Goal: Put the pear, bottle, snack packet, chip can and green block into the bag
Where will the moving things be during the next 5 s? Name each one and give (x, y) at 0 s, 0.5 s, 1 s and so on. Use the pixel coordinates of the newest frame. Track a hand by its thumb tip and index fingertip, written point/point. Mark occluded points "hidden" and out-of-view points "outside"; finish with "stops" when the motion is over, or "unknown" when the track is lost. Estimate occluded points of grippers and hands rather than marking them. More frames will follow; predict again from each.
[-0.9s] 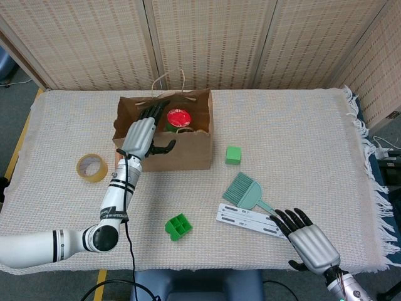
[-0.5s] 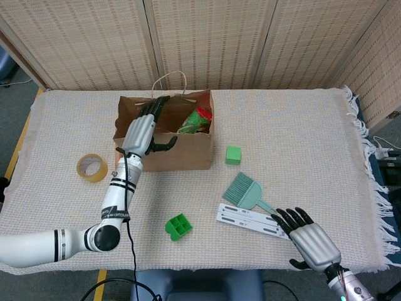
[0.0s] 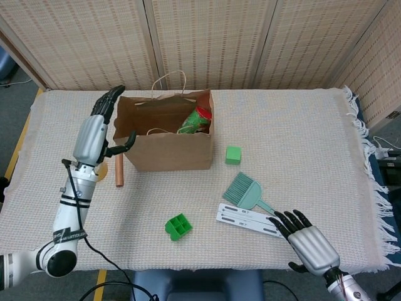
green toy building block: (179, 227) (179, 227) (179, 227) (179, 227) (179, 227) (179, 227) (179, 227) (179, 227) (177, 227) (164, 215) (124, 171)
left robot hand: (134, 132)/(124, 87) (107, 182)/(110, 144) (112, 235)/(132, 207) (132, 258)/(160, 238) (156, 256)/(183, 235) (171, 253)/(198, 234) (176, 248)/(201, 228) (178, 243)/(202, 223) (177, 239)/(197, 222) (165, 226)/(179, 212) (131, 180)/(137, 159)

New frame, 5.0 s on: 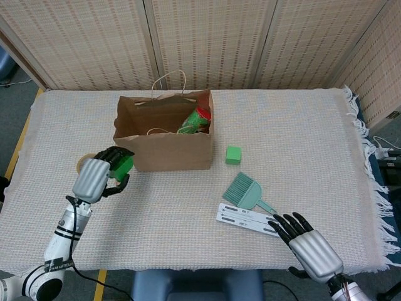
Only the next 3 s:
green toy building block: (120, 166) (134, 127) (158, 120) (167, 127) (147, 136) (142, 138) (142, 139)
left robot hand: (128, 176)/(133, 154) (143, 136)/(146, 111) (167, 129)/(171, 105) (173, 136)/(174, 99) (158, 144)/(155, 102) (92, 196)/(89, 158) (56, 227)/(55, 193)
right robot hand: (289, 269)/(268, 221) (289, 266)/(269, 219) (290, 263)/(271, 217) (290, 264)/(270, 217) (291, 264)/(271, 217) (287, 262)/(268, 216) (286, 248)/(274, 206)

